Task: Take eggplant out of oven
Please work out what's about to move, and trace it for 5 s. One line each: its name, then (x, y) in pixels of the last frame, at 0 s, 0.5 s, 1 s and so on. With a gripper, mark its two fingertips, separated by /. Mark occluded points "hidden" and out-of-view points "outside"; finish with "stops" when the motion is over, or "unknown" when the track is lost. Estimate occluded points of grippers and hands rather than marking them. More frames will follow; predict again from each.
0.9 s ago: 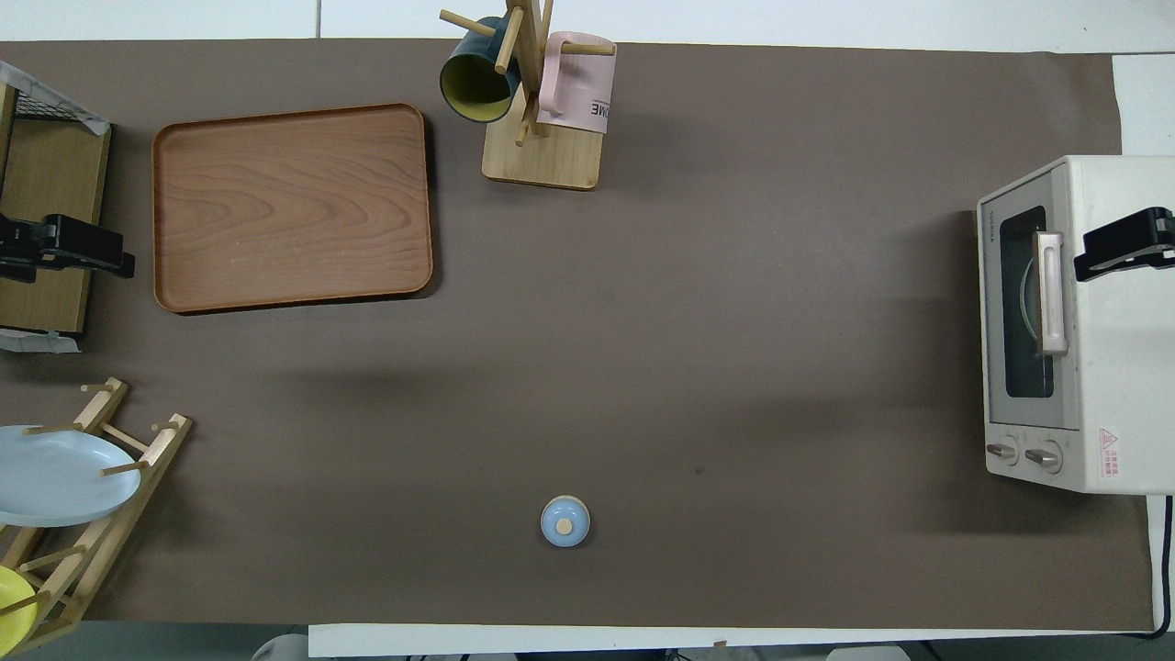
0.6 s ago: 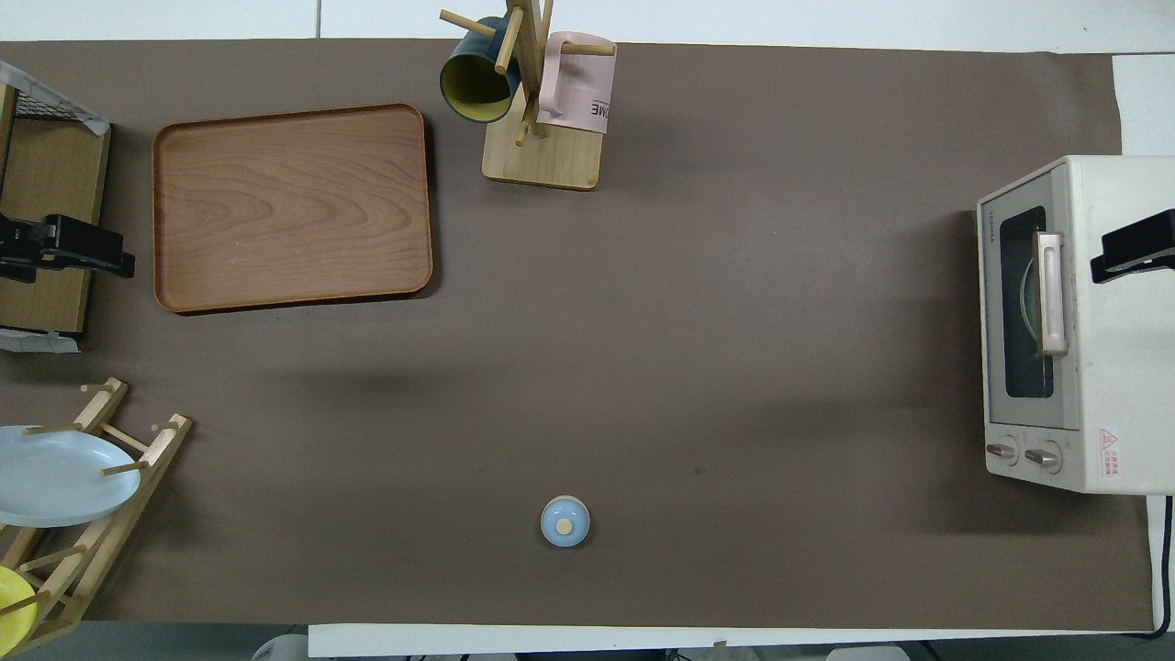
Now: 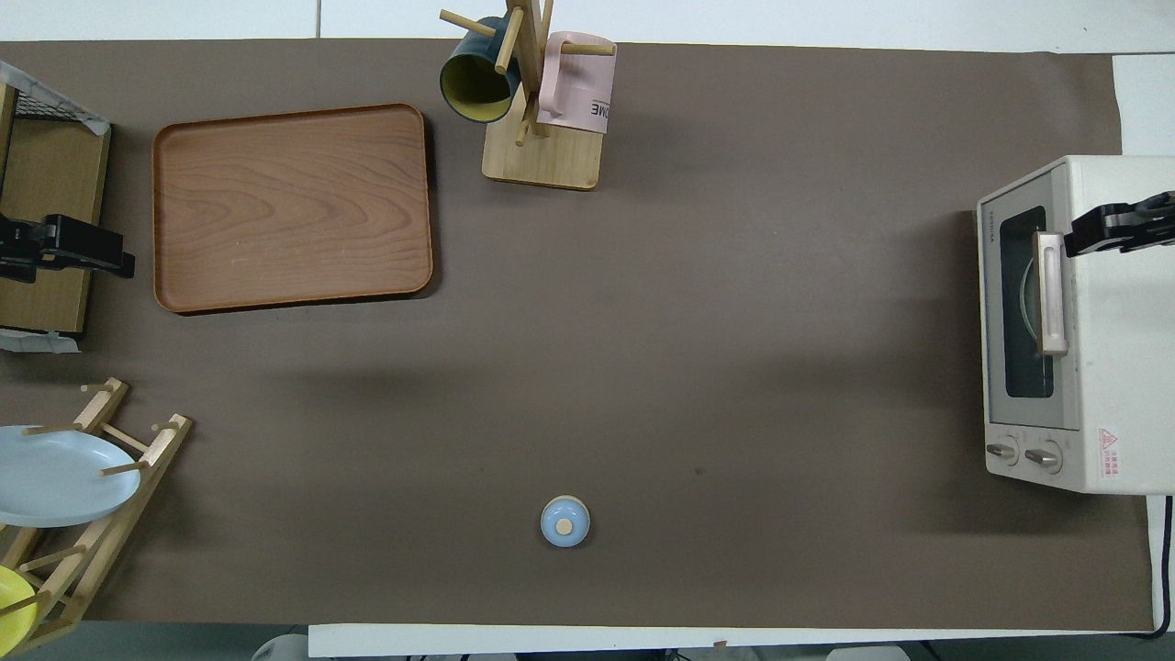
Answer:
toaster oven door: (1028, 301) (1028, 301) (1012, 301) (940, 309) (927, 312) stops
pale green plate: hidden hidden hidden (1034, 308) (1034, 308) hidden hidden (856, 314) (677, 336) (562, 323) (562, 298)
dark purple eggplant: hidden hidden hidden hidden hidden hidden hidden (878, 307) (695, 331) (567, 323) (556, 297)
robot's left gripper: (122, 266)/(29, 271) (122, 266)/(29, 271) (122, 266)/(29, 271) (122, 266)/(29, 271) (122, 266)/(29, 271) (122, 266)/(29, 271) (122, 266)/(29, 271) (122, 266)/(29, 271) (122, 266)/(29, 271) (133, 264)/(41, 271) (398, 301)/(321, 310)
robot's right gripper: (1127, 242)/(1072, 247) (1059, 268)/(1058, 268) (1027, 270)/(1026, 270) (872, 262)/(871, 263) (847, 257)/(820, 256) (955, 281)/(905, 280) (967, 298)/(937, 299) (850, 295)/(848, 295) (564, 327)/(563, 327) (491, 300)/(490, 300) (651, 240)/(603, 226)

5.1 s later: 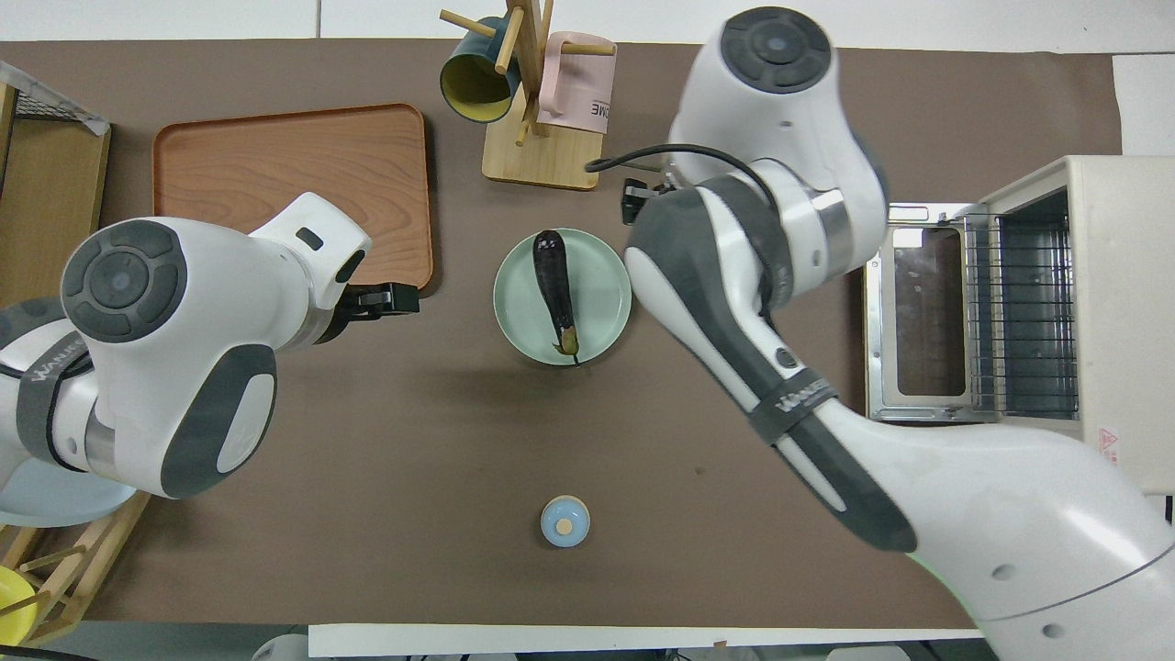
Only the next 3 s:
toaster oven door: (927, 312) (927, 312) (932, 311) (954, 308) (1026, 301) stops
dark purple eggplant: (554, 292) (573, 290) (563, 275) (516, 250) (333, 202) (279, 207) (279, 207)
robot's left gripper: (399, 302)/(323, 310) (548, 307)/(481, 319) (589, 268)/(545, 280) (530, 218)/(506, 229) (296, 183)/(269, 185) (277, 193)/(212, 200) (72, 243)/outside
robot's right gripper: (704, 244)/(650, 233) (781, 296)/(779, 295) (844, 305)/(843, 305) (890, 282)/(889, 282) (1079, 263)/(1037, 266) outside/(1096, 289) outside/(1081, 286)

